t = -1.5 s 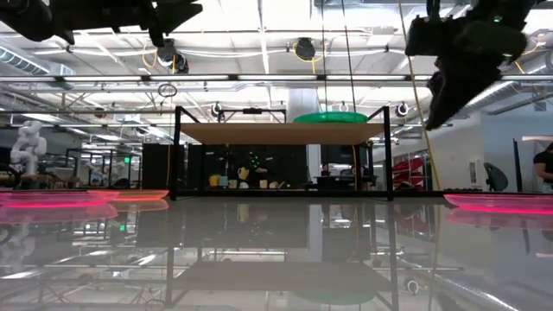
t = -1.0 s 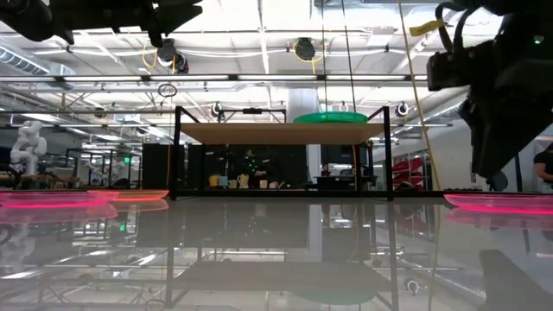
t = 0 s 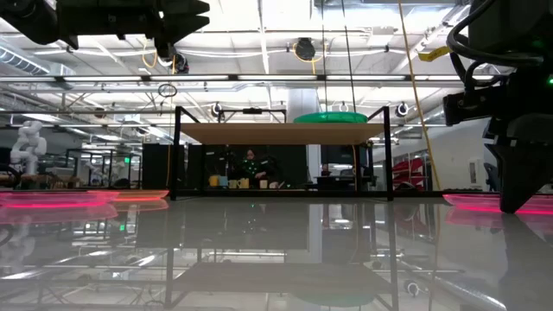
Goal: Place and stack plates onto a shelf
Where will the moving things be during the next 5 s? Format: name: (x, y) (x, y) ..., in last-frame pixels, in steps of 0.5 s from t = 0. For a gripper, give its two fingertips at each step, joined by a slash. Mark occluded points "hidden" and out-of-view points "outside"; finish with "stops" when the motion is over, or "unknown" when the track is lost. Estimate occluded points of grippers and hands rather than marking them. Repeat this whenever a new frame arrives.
pink translucent plate: (506, 203) (439, 159) (371, 114) (303, 70) (280, 86) (257, 103) (250, 110) (247, 115) (244, 119) stops
robot's left gripper: (210, 19)/(210, 7) (210, 11)/outside (210, 10)/outside outside outside outside outside outside outside stops
robot's right gripper: (509, 210)/(507, 207) (476, 157)/(476, 157) (360, 37)/(360, 37) (301, 30)/(301, 30) (247, 28)/(247, 28) (246, 88)/(246, 88) (247, 103)/(247, 103) (232, 114)/(232, 114) (230, 118)/(232, 118) (232, 89)/(237, 90) (247, 40)/(251, 45)

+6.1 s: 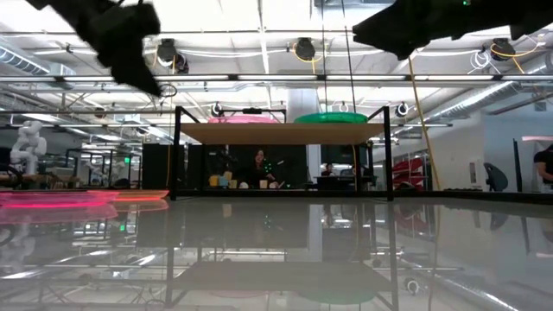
pink translucent plate: (54, 199) (54, 199) (54, 199) (53, 199) (60, 195) (127, 133) (194, 69) (232, 63) (249, 80) (248, 96) (247, 112)
robot's left gripper: (163, 98)/(163, 93) (70, 154)/(65, 156) (57, 180)/(51, 188) (40, 203)/(35, 213) (40, 210)/(40, 211) (103, 117)/(103, 117) (172, 51)/(172, 51) (211, 52)/(211, 52) (244, 90)/(244, 91) (241, 108)/(239, 111) (245, 97)/(243, 101)
robot's right gripper: (354, 29)/(353, 38) (356, 17)/(355, 26) (360, 11)/(357, 22) (366, 1)/(362, 14) (364, 9)/(362, 20) stops

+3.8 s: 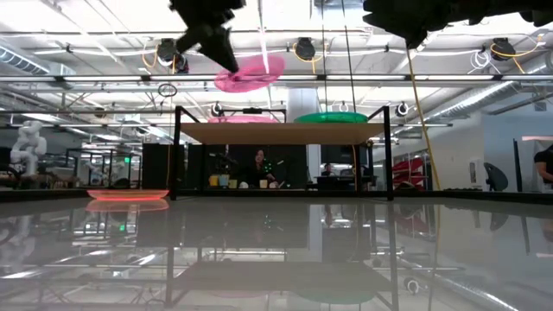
pink translucent plate: (250, 73) (249, 90) (248, 106) (247, 117) stops
robot's left gripper: (236, 72)/(236, 72) (243, 109)/(242, 110) (237, 104)/(234, 108) (257, 94)/(258, 97) (253, 126)/(253, 128) (243, 119)/(243, 121) (233, 66)/(235, 66) (205, 39)/(206, 35) (196, 48)/(197, 42) stops
robot's right gripper: (366, 7)/(363, 19) (366, 8)/(363, 20) (367, 11)/(364, 23) (367, 11)/(364, 23) (366, 11)/(364, 23) (366, 11)/(364, 23) (369, 25)/(366, 37) (370, 31)/(368, 43) (370, 35)/(367, 46) (366, 49)/(364, 60) (364, 60)/(362, 71)

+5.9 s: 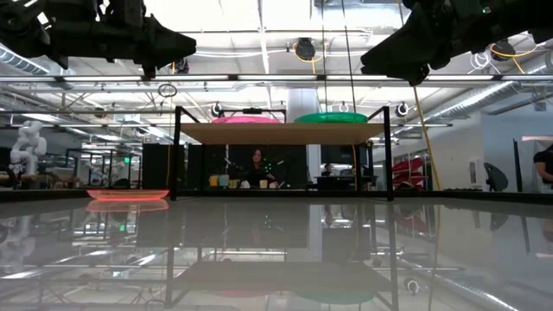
orange translucent plate: hidden hidden hidden hidden hidden hidden hidden hidden hidden (507, 169) (327, 85)
robot's right gripper: (364, 60)/(362, 71) (365, 55)/(362, 66) (368, 48)/(364, 60) (382, 22)/(373, 40) (428, 46)/(416, 66) outside/(541, 130) outside outside outside (540, 171)/(540, 171) (341, 64)/(341, 64)

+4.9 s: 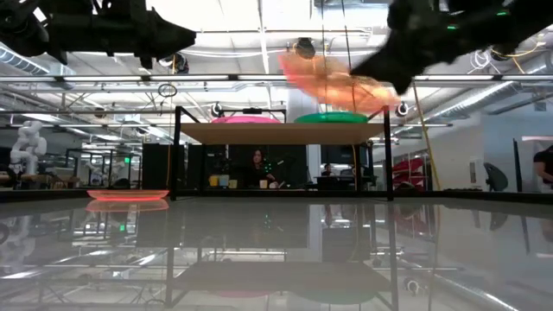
orange translucent plate: (337, 83) (286, 93) (254, 103) (249, 114) (247, 118) stops
orange translucent plate: (128, 194) (128, 194) (128, 194) (128, 194) (128, 194) (128, 194) (128, 194) (128, 194) (122, 193) (108, 191) (137, 143)
robot's left gripper: (196, 41)/(197, 35) (190, 38)/(193, 33) (190, 43)/(193, 39) (190, 42)/(193, 37) (193, 70)/(195, 68) (153, 124)/(154, 124) (133, 174)/(135, 183) (132, 190)/(135, 200) (122, 199)/(125, 208) (115, 200)/(115, 201) (140, 133)/(140, 133)
robot's right gripper: (356, 80)/(356, 80) (298, 62)/(298, 62) (273, 99)/(273, 99) (270, 97)/(273, 101) (286, 42)/(288, 48) (347, 19)/(346, 26) (358, 23)/(356, 30) (359, 27)/(356, 35) stops

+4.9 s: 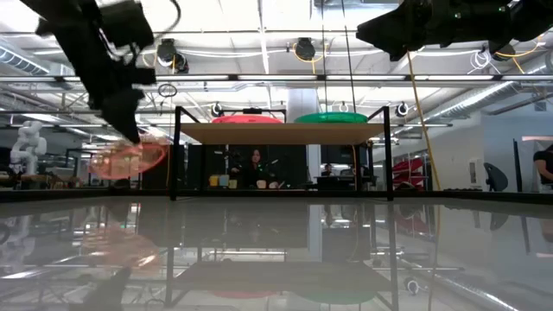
orange translucent plate: (128, 158) (171, 84) (236, 92) (250, 109) (248, 117) stops
robot's left gripper: (138, 148)/(138, 148) (173, 73)/(174, 73) (239, 71)/(239, 71) (243, 96)/(243, 98) (238, 93)/(240, 99) (223, 29)/(224, 29) (176, 13)/(176, 13) (150, 16)/(149, 16) (152, 61)/(152, 60) (153, 76)/(153, 76) (152, 96)/(152, 96)
robot's right gripper: (359, 27)/(356, 34) (359, 27)/(356, 34) (357, 28)/(355, 35) (358, 35)/(356, 41) (358, 36)/(356, 42) (377, 34)/(374, 41) (403, 26)/(402, 27) (410, 63)/(410, 63) (412, 80)/(412, 80) (413, 89)/(413, 89) (414, 97)/(414, 97)

